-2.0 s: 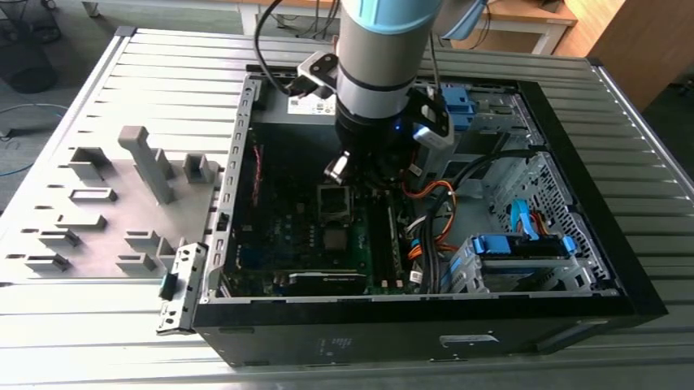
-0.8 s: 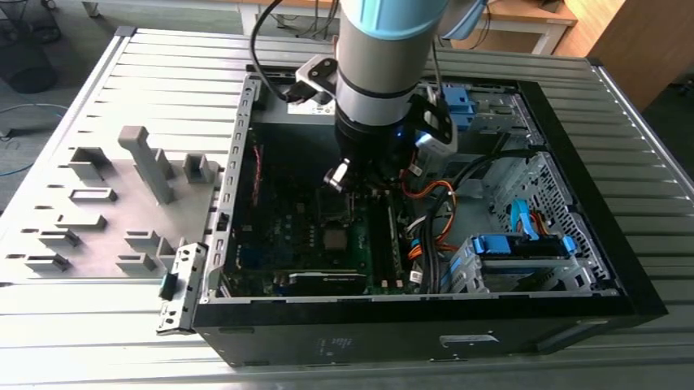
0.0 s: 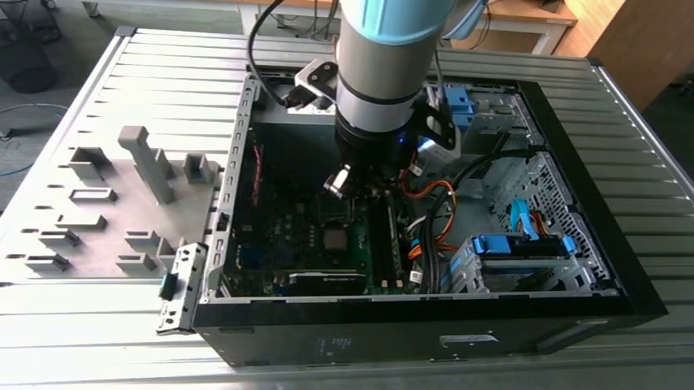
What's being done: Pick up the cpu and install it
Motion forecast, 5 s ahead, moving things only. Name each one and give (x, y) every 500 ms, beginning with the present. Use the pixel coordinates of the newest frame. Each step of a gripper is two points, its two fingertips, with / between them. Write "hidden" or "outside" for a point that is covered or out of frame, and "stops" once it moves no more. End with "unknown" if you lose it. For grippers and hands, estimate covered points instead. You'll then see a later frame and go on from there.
metal CPU socket cover: (334, 210) (334, 212) (334, 223) (335, 239) stops
gripper: (361, 192)/(361, 192) (362, 195)/(361, 196) (362, 200)/(362, 200) (363, 205)/(362, 206) (363, 208)/(363, 208) (363, 208)/(363, 209) (363, 209)/(363, 209) (363, 209)/(363, 209) (361, 209)/(361, 209) (354, 212)/(354, 212) (354, 219)/(354, 219)

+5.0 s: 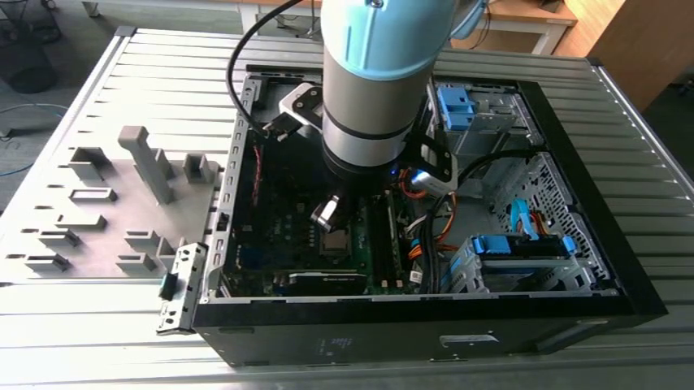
gripper: (354, 219)/(354, 219) (354, 219)/(354, 219) (354, 218)/(354, 218) (354, 217)/(354, 217) (354, 217)/(354, 217) (354, 216)/(354, 216) (355, 212)/(355, 212) (355, 208)/(355, 209) stops

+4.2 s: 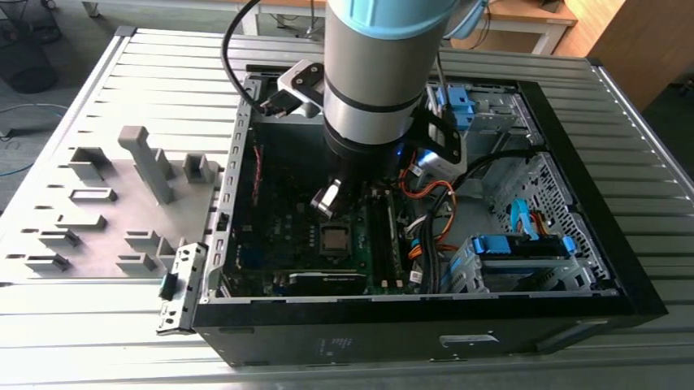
gripper: (355, 207)/(355, 208) (355, 205)/(355, 205) (356, 202)/(355, 203) (357, 201)/(357, 202) (360, 199)/(360, 200) (362, 197)/(362, 197) (364, 194)/(364, 194) (366, 192)/(365, 193) stops

